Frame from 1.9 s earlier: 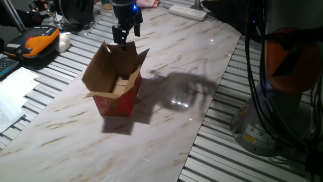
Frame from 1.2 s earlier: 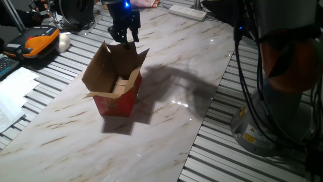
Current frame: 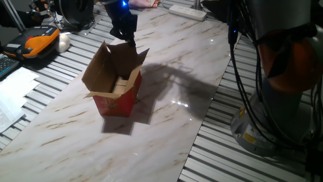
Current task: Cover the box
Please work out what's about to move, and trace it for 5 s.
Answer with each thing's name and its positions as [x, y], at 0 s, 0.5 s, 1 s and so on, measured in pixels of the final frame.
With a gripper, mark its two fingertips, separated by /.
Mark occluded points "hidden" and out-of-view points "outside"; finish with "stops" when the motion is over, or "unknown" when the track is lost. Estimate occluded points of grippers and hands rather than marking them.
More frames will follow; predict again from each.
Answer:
gripper: [132, 45]/[132, 45] [132, 45]/[132, 45] [132, 45]/[132, 45] [131, 46]/[131, 46] [127, 34]/[127, 34] [124, 33]/[124, 33] [122, 45]/[122, 45] [121, 57]/[121, 57] [122, 59]/[122, 59] [120, 56]/[120, 56] [123, 58]/[123, 58]

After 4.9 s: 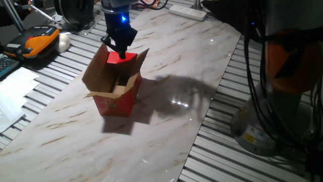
gripper: [122, 57]/[122, 57] [119, 65]/[119, 65] [119, 67]/[119, 67] [117, 79]/[117, 79] [106, 89]/[106, 89] [99, 97]/[99, 97] [99, 100]/[99, 100] [96, 96]/[96, 96] [94, 86]/[94, 86] [97, 77]/[97, 77] [100, 82]/[100, 82]

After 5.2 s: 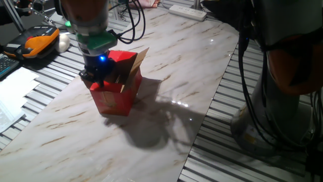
gripper: [100, 84]/[100, 84] [101, 80]/[101, 80] [117, 70]/[117, 70] [130, 65]/[130, 65] [138, 65]/[138, 65] [141, 66]/[141, 66] [141, 66]/[141, 66] [139, 65]/[139, 65] [138, 64]/[138, 64] [138, 64]/[138, 64] [141, 66]/[141, 66]

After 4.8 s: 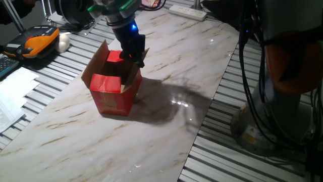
red cardboard box: [114, 80] [112, 80] [112, 79] [111, 79] [108, 79] [106, 78] stops
gripper: [140, 66]/[140, 66] [142, 68]/[142, 68] [140, 66]/[140, 66] [142, 69]/[142, 69] [133, 70]/[133, 70] [123, 66]/[123, 66] [116, 70]/[116, 70] [112, 73]/[112, 73] [110, 67]/[110, 67] stops

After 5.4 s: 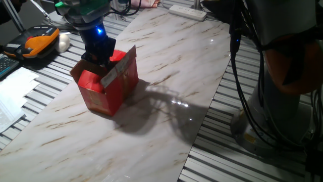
gripper: [107, 69]/[107, 69] [106, 71]/[106, 71] [103, 75]/[103, 75] [102, 80]/[102, 80] [102, 84]/[102, 84] [102, 78]/[102, 78] [106, 65]/[106, 65] [107, 65]/[107, 65] [108, 67]/[108, 67] [105, 76]/[105, 76] [105, 81]/[105, 81]

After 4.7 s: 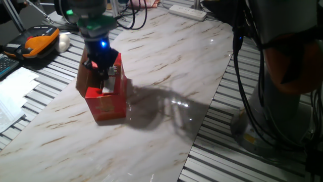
gripper: [105, 77]/[105, 77] [105, 81]/[105, 81] [106, 83]/[106, 83] [104, 79]/[104, 79] [103, 73]/[103, 73] [104, 71]/[104, 71] [114, 67]/[114, 67] [113, 73]/[113, 73] [112, 76]/[112, 76] [112, 77]/[112, 77] [110, 74]/[110, 74]

